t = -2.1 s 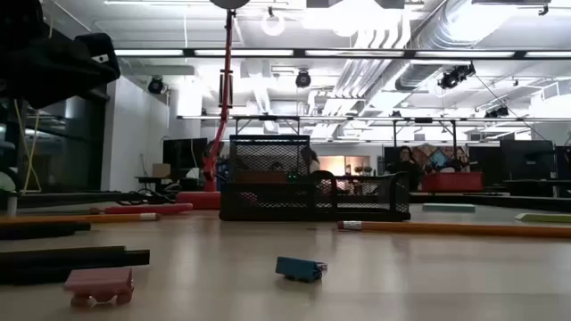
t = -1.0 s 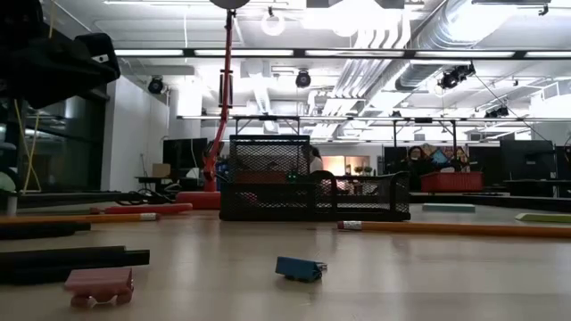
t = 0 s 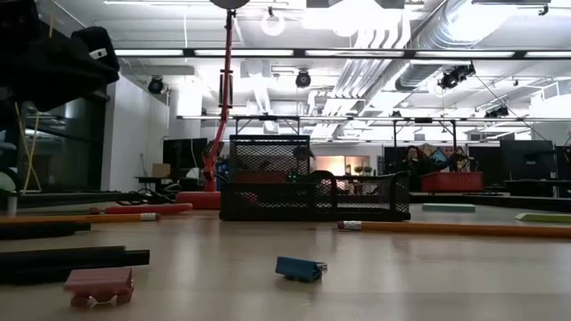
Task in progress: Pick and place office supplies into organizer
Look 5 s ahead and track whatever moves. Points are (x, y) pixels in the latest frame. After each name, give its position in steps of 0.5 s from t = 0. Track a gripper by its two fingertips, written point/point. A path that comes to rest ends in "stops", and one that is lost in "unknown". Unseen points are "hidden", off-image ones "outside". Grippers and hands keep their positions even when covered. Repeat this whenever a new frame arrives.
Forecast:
robot's left gripper: (122, 81)/(113, 87) (129, 19)/(122, 17) (132, 4)/(126, 0) outside outside outside outside outside (138, 15)/(133, 4) (140, 22)/(135, 11) (140, 22)/(135, 11)
robot's right gripper: outside outside (463, 29)/(470, 26) outside outside outside outside outside outside outside outside

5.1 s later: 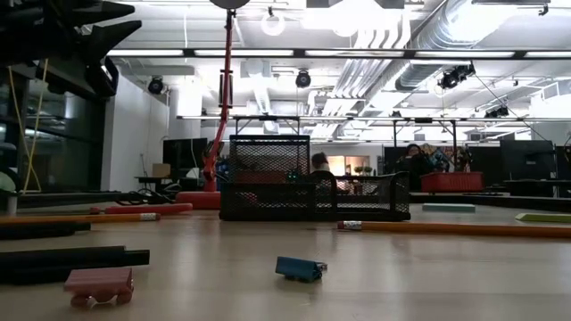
robot's left gripper: (140, 22)/(135, 11) (141, 25)/(136, 14) (143, 30)/(138, 20) (144, 42)/(140, 32) (145, 44)/(141, 33) (144, 43)/(140, 32) (144, 42)/(140, 31) (144, 42)/(140, 31) (144, 45)/(140, 34) (144, 53)/(141, 42) (145, 53)/(141, 42)

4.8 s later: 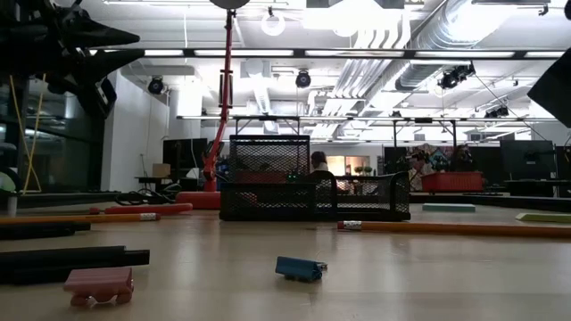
robot's left gripper: (144, 53)/(141, 42) (145, 53)/(141, 42) (145, 53)/(141, 43) (146, 54)/(142, 44) (146, 56)/(143, 45) (146, 58)/(143, 48) (146, 63)/(143, 53) (145, 62)/(142, 52) (143, 59)/(139, 48) (143, 60)/(140, 49) (143, 65)/(140, 54)

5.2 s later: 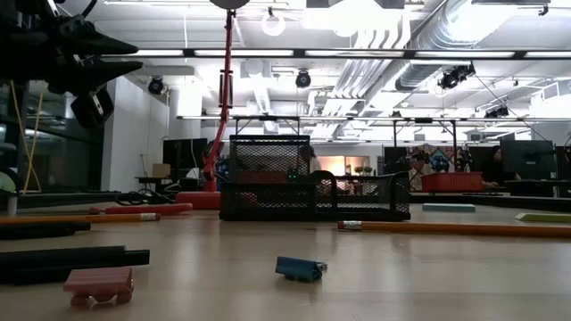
pale yellow sticky note pad: hidden hidden (555, 243) (555, 243) (555, 243) (555, 243) (556, 243) (557, 243) (548, 245) (528, 251) (525, 252)
robot's left gripper: (143, 65)/(140, 54) (144, 65)/(140, 54) (137, 63)/(134, 50) (133, 81)/(131, 69) (132, 90)/(129, 78) stops
robot's right gripper: outside outside (543, 57)/(543, 57) outside outside outside outside outside outside outside outside

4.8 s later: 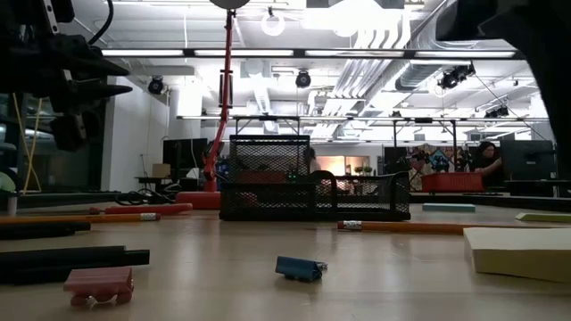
pale yellow sticky note pad: (525, 252) (525, 252) (525, 252) (525, 252) (525, 252) (525, 252) (525, 252) (525, 252) (521, 252) (512, 250) (505, 248)
robot's left gripper: (134, 90)/(132, 79) (133, 91)/(131, 79) (134, 90)/(132, 79) (141, 98)/(140, 87) (136, 90)/(133, 79) (118, 94)/(114, 81) (190, 71)/(185, 59) (282, 120)/(279, 107) (306, 141)/(303, 134) (299, 202)/(296, 198) (353, 203)/(353, 197)
robot's right gripper: outside outside/(569, 70) outside outside outside outside outside outside outside outside (569, 213)/outside

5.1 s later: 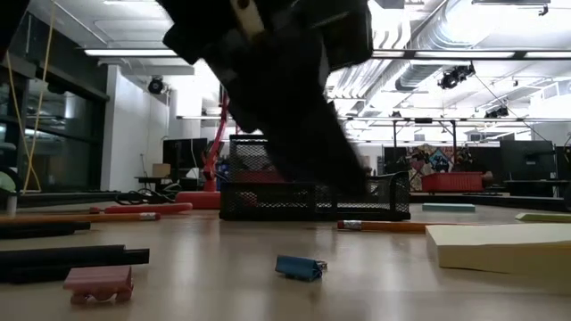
pale yellow sticky note pad: (503, 248) (496, 246) (487, 236) (484, 228) (490, 222) (487, 141) (456, 65) (390, 62) (357, 85) (355, 124) (344, 159)
robot's left gripper: (364, 207)/(365, 201) (371, 254)/(372, 251) (386, 254)/(389, 249) (388, 253)/(390, 248) (353, 244)/(350, 230) (379, 39)/(378, 18) outside (209, 6)/outside (190, 25)/(185, 13) (179, 19)/(173, 6) outside
robot's right gripper: (566, 212)/outside (536, 211)/outside (486, 208)/(539, 253) (531, 268)/(535, 272) (557, 243)/(558, 244) (526, 133)/(526, 133) (484, 56)/(484, 56) (401, 54)/(401, 54) (372, 83)/(372, 83) (377, 122)/(377, 122) (360, 155)/(360, 155)

